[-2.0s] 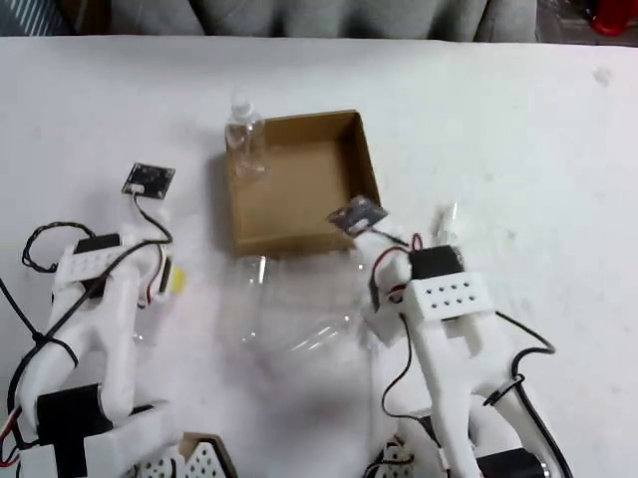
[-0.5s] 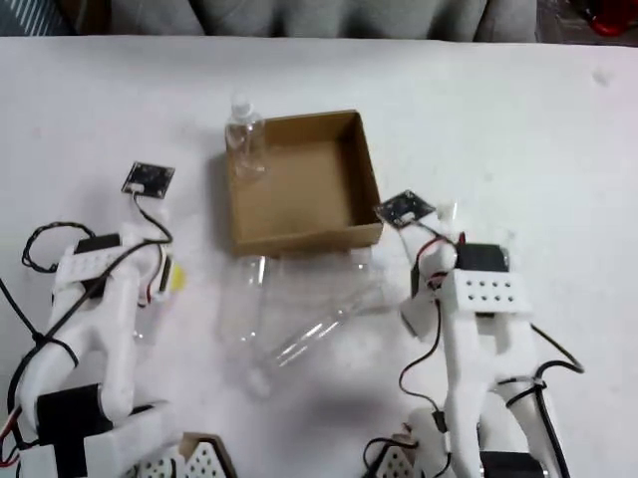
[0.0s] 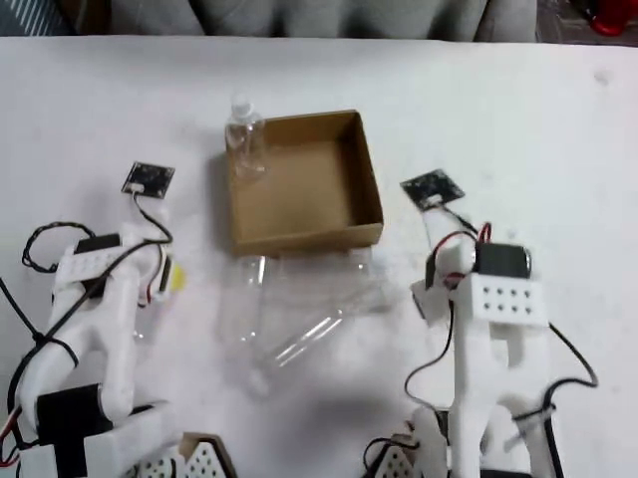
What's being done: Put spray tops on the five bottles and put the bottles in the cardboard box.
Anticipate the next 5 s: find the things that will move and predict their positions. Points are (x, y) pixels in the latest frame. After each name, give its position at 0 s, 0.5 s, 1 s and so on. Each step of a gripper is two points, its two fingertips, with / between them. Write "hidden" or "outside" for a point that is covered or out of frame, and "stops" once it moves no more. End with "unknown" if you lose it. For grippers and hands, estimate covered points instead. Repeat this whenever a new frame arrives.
clear plastic bottle: (148, 294) (148, 294) (143, 242) (210, 224) (253, 244) stops
white spray top with tube: hidden (431, 251) (404, 193) (405, 133) (384, 126) (356, 115) (354, 115) (353, 115) (340, 119) (343, 125) (346, 134)
left gripper: (135, 275)/(182, 278) (135, 275)/(182, 278) (128, 220)/(174, 227) (204, 187)/(249, 203) (246, 212)/(291, 235) stops
right gripper: (425, 294)/(437, 291) (424, 257)/(441, 255) (391, 179)/(419, 177) (405, 105)/(434, 112) (389, 93)/(417, 103) (360, 80)/(390, 90) (358, 82)/(387, 90) (357, 82)/(388, 91) (344, 89)/(374, 98) (350, 95)/(381, 108) (353, 106)/(384, 120)

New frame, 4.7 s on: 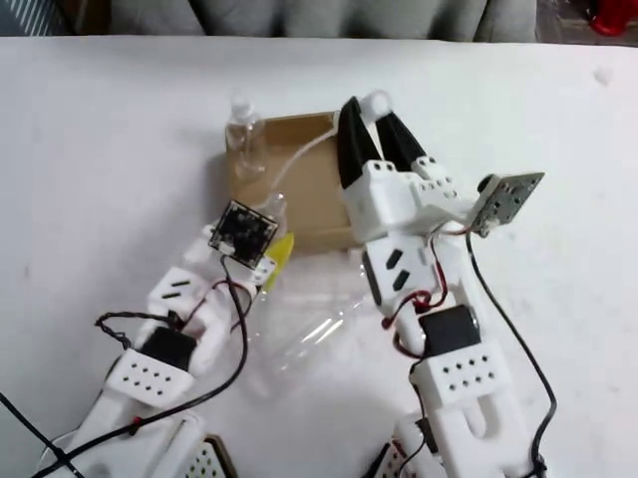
clear plastic bottle: (254, 243) (254, 243) (254, 243) (254, 243) (249, 243) (248, 241) (248, 241) (249, 241) (238, 230) (211, 211) (195, 199)
white spray top with tube: (345, 127) (347, 139) (349, 150) (310, 173) (284, 192) (277, 191) (276, 189) (274, 188) (256, 177) (211, 159) (185, 147)
left gripper: (247, 212)/(292, 234) (247, 212)/(292, 234) (247, 212)/(292, 234) (247, 212)/(292, 234) (241, 213)/(285, 234) (239, 212)/(285, 231) (239, 211)/(285, 231) (239, 211)/(285, 232) (228, 204)/(273, 219) (195, 193)/(243, 195) (175, 184)/(226, 179)
right gripper: (353, 98)/(384, 112) (353, 112)/(385, 125) (354, 125)/(386, 139) (311, 145)/(341, 153) (283, 167)/(314, 171) (288, 177)/(326, 171) (324, 152)/(339, 149) (306, 154)/(313, 152) (304, 167)/(312, 165) (265, 218)/(272, 215) (218, 273)/(229, 261)

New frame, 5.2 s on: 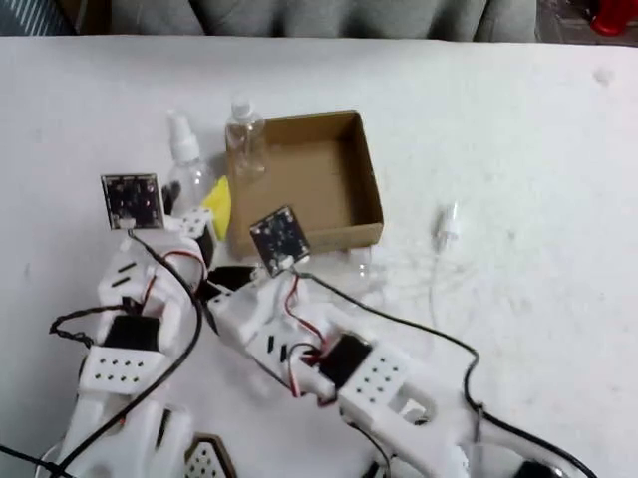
clear plastic bottle: (194, 196) (193, 198) (185, 204) (183, 204) (181, 197) (180, 190) (177, 149) (237, 147) (247, 153) (251, 158) (247, 160)
white spray top with tube: (184, 144) (181, 149) (167, 159) (157, 165) (155, 161) (153, 158) (150, 115) (221, 114) (239, 117) stops
left gripper: (174, 181)/(225, 176) (173, 187)/(223, 180) (163, 192)/(216, 185) (159, 190)/(212, 182) (157, 182)/(211, 173) (155, 175)/(211, 165) (154, 135)/(209, 125) (215, 131)/(266, 128) (228, 141)/(279, 135) stops
right gripper: (206, 289)/(219, 272) (216, 289)/(228, 272) (216, 288)/(225, 279) (232, 287)/(241, 278) (311, 288)/(318, 277) (389, 289)/(395, 277) (413, 299)/(419, 285) stops

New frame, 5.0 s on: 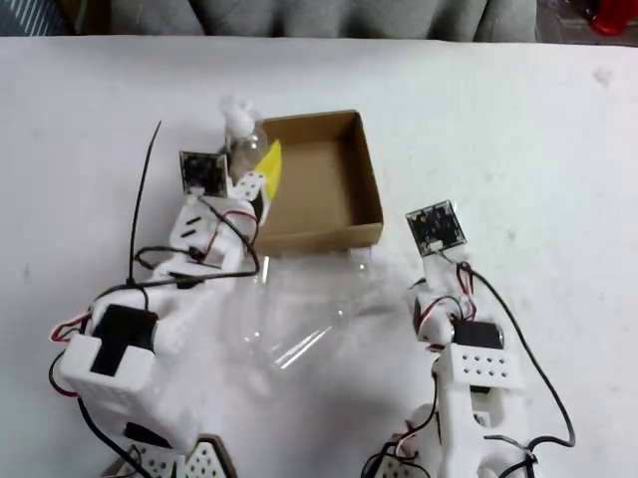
clear plastic bottle: (247, 160) (248, 171) (251, 173) (254, 177) stops
white spray top with tube: (239, 122) (241, 132) (246, 136) (251, 143) stops
left gripper: (227, 145)/(278, 139) (228, 157)/(277, 153) (228, 157)/(288, 159) (226, 158)/(305, 172) (221, 167)/(302, 184) (208, 208)/(285, 222) (196, 249)/(267, 260) (217, 269)/(270, 279) (246, 284)/(278, 293) (232, 280)/(254, 287) (184, 278)/(203, 281)

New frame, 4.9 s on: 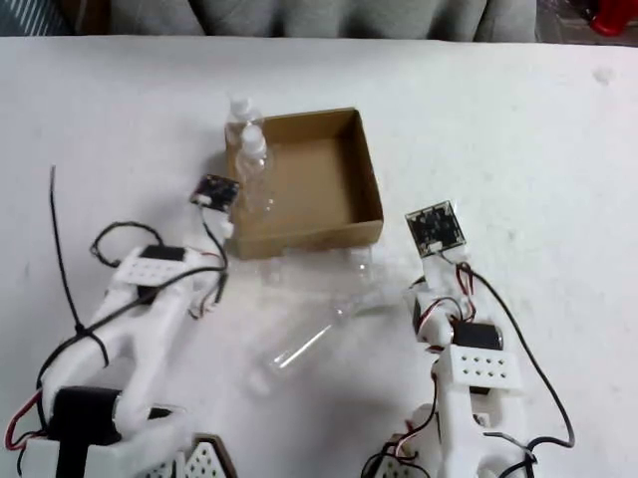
clear plastic bottle: hidden hidden (128, 303) (125, 303) hidden (123, 304) (121, 303) hidden hidden (90, 293) (97, 292)
left gripper: (192, 278)/(211, 282) (152, 278)/(170, 280) (106, 291)/(123, 295) (94, 294)/(110, 302) (126, 296)/(146, 308) (85, 288)/(141, 297) (90, 304)/(168, 313) (108, 320)/(161, 331) (126, 337)/(153, 349) (79, 335)/(101, 336) (46, 325)/(70, 321)

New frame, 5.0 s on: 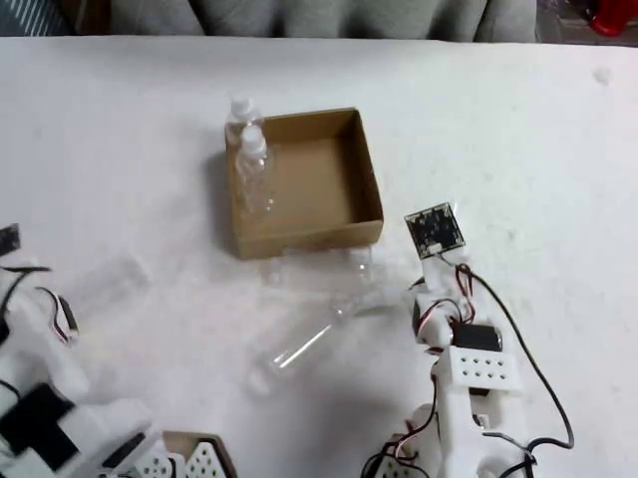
clear plastic bottle: (97, 292) (94, 305) (91, 315) (93, 318) (103, 333) (117, 317) (151, 303) stops
left gripper: (46, 325)/(70, 321) (45, 299)/(73, 290) (49, 294)/(84, 277) (67, 335)/(110, 307) (73, 336)/(114, 305) (94, 308)/(142, 293) (103, 291)/(173, 283) (109, 290)/(186, 281) (115, 291)/(195, 279) (119, 298)/(192, 286) (128, 298)/(184, 293)

